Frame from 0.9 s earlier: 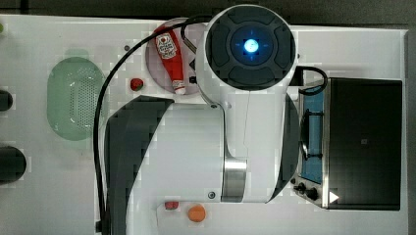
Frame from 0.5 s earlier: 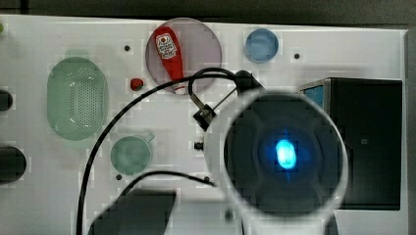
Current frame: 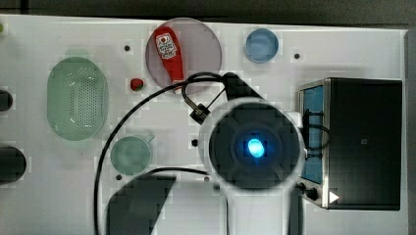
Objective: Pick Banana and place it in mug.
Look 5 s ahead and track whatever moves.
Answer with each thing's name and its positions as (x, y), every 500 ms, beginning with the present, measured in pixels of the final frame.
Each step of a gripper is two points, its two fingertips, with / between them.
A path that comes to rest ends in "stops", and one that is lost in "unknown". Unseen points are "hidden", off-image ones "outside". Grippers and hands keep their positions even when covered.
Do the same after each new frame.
gripper: (242, 152)/(208, 122) (236, 159)/(207, 148) (237, 144)/(208, 143) (235, 129)/(209, 133) (227, 147)/(205, 153) (223, 145)/(212, 148) (234, 138)/(220, 141) (235, 141)/(218, 144) (178, 144)/(159, 146) (138, 146)/(121, 147) (135, 150)/(121, 150)

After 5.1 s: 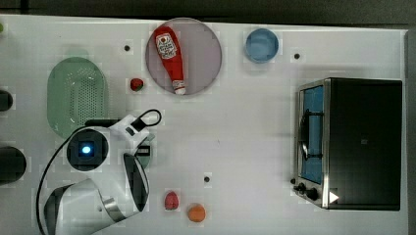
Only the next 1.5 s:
gripper: (137, 151)/(123, 151) (146, 155)/(121, 154) (149, 144)/(119, 142) (194, 135)/(157, 123)

